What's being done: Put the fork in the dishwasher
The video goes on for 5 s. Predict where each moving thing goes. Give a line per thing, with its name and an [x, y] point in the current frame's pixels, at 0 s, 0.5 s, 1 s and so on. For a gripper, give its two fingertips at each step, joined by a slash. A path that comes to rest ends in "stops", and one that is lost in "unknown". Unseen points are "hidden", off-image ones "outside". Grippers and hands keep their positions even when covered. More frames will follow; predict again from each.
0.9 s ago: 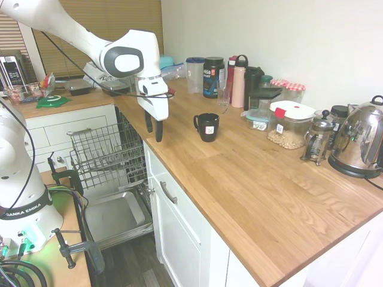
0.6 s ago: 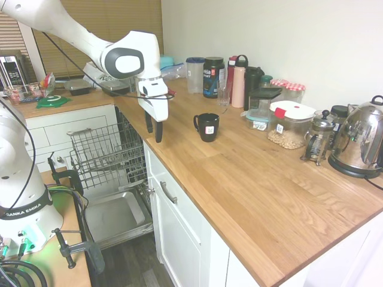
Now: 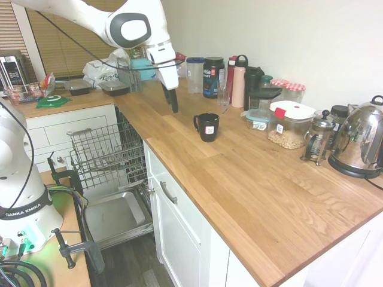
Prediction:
white-handled fork: [216, 119] [216, 119] [216, 119] [216, 119] [217, 120] [219, 116] [207, 108] [185, 98] [144, 90] [103, 104] [96, 116]
robot gripper: [175, 112]/[169, 103] [210, 111]/[206, 103] [223, 115]/[218, 106] [224, 116]/[220, 109] [224, 118]/[223, 114] [225, 115]/[224, 113] [213, 107]/[212, 105] [192, 96]/[191, 94] [151, 87]/[149, 85] [109, 101]/[108, 99] [101, 116]/[100, 114]

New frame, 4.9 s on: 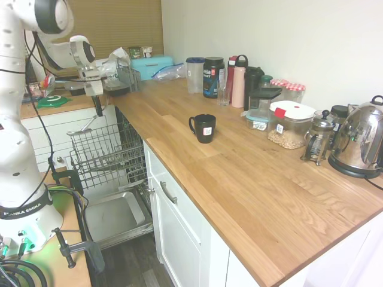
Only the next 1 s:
robot gripper: [101, 116]/[99, 114] [105, 114]/[104, 112] [108, 113]/[106, 111]

